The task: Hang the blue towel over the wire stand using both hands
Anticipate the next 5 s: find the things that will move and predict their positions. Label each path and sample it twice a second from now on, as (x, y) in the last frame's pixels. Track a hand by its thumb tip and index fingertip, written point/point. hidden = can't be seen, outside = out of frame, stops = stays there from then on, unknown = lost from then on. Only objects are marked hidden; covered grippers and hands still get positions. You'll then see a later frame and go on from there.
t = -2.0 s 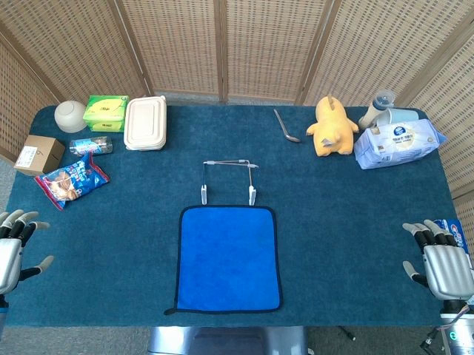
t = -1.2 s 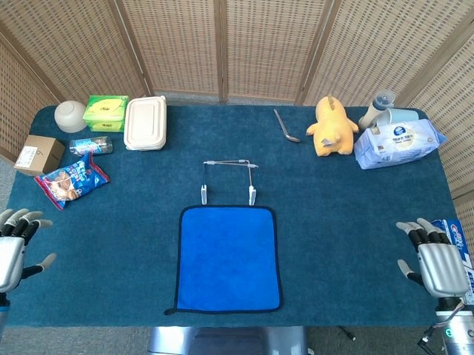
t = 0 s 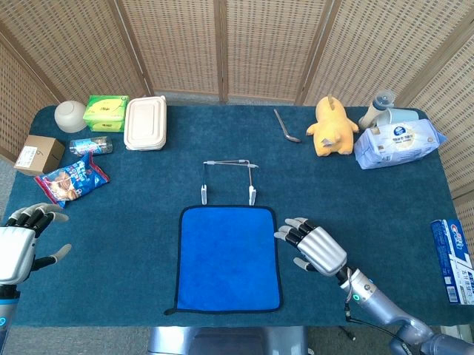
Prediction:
left robot hand: (70, 246)/(68, 218) (71, 246)/(69, 219) (71, 246)/(69, 219) (71, 247)/(70, 220) (70, 249)/(67, 222) (68, 250)/(66, 223) (66, 249)/(63, 223) (72, 250)/(74, 224) (96, 252)/(109, 225) (137, 254)/(157, 229) (158, 260)/(178, 237)
right robot hand: (295, 260)/(275, 234) (290, 257)/(265, 232) (281, 256)/(256, 232) (278, 257)/(253, 233) (275, 257)/(248, 234) (266, 255)/(239, 233) (256, 253)/(234, 238) (255, 254)/(245, 250) (256, 258)/(247, 253) stops

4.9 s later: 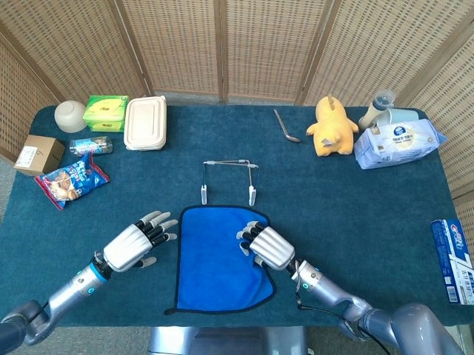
blue towel: (223, 259) (223, 259) (223, 259) (224, 259) (224, 259) (226, 258) (227, 258) (226, 256) (221, 248) (214, 229) (210, 195)
left robot hand: (156, 260)/(176, 237) (165, 261)/(186, 239) (173, 260)/(195, 239) (178, 260)/(200, 238) (182, 258)/(203, 238) (189, 256)/(207, 241) (193, 254)/(204, 246) (192, 251)/(198, 245) (179, 241)/(187, 234) (164, 222)/(173, 214) (156, 186)/(164, 176)
right robot hand: (256, 259)/(247, 254) (256, 257)/(248, 254) (256, 257)/(248, 253) (256, 256)/(249, 252) (257, 256)/(249, 252) (258, 254)/(250, 251) (259, 254)/(251, 250) (259, 253)/(251, 249) (261, 246)/(251, 239) (264, 227)/(253, 218) (263, 192)/(253, 182)

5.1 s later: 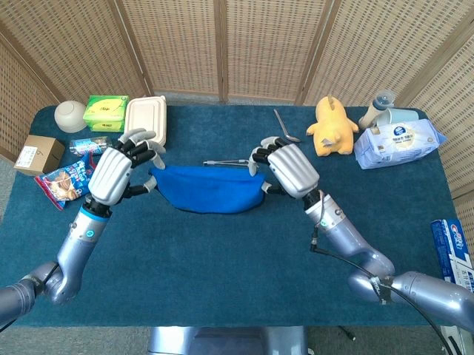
blue towel: (210, 189) (213, 164) (218, 155) (224, 157) (225, 163) (224, 168) (223, 169) (224, 169) (226, 169) (232, 168) (234, 167)
left robot hand: (155, 179)/(162, 168) (164, 153)/(172, 141) (172, 143)/(179, 132) (178, 147)/(185, 137) (178, 154)/(185, 144) (176, 158)/(183, 149) (175, 160)/(182, 151) (176, 161)/(182, 152) (178, 162)/(184, 153) (183, 162)/(189, 153) (185, 162)/(191, 154)
right robot hand: (263, 185)/(253, 175) (264, 159)/(254, 149) (266, 147)/(258, 137) (269, 148)/(261, 138) (272, 153)/(264, 143) (272, 158)/(263, 148) (271, 159)/(263, 150) (272, 159)/(264, 150) (275, 159)/(266, 149) (281, 157)/(272, 148) (284, 157)/(276, 148)

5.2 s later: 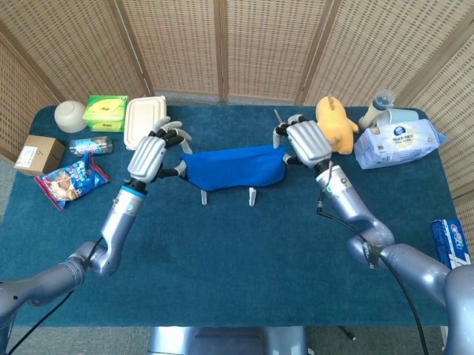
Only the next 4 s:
blue towel: (234, 167) (231, 167) (229, 167) (231, 170) (236, 178) stops
left robot hand: (184, 163)/(190, 154) (182, 162)/(188, 153) (180, 162)/(185, 153) (177, 161)/(184, 145) (170, 159)/(179, 124) (156, 157)/(162, 124) (127, 176)/(133, 152) (84, 215)/(87, 191) (59, 247)/(63, 223)
right robot hand: (284, 157)/(276, 148) (281, 157)/(273, 148) (278, 157)/(270, 148) (282, 159)/(271, 144) (290, 161)/(272, 132) (301, 161)/(283, 132) (314, 168)/(305, 147) (341, 187)/(336, 171) (368, 212)/(364, 189)

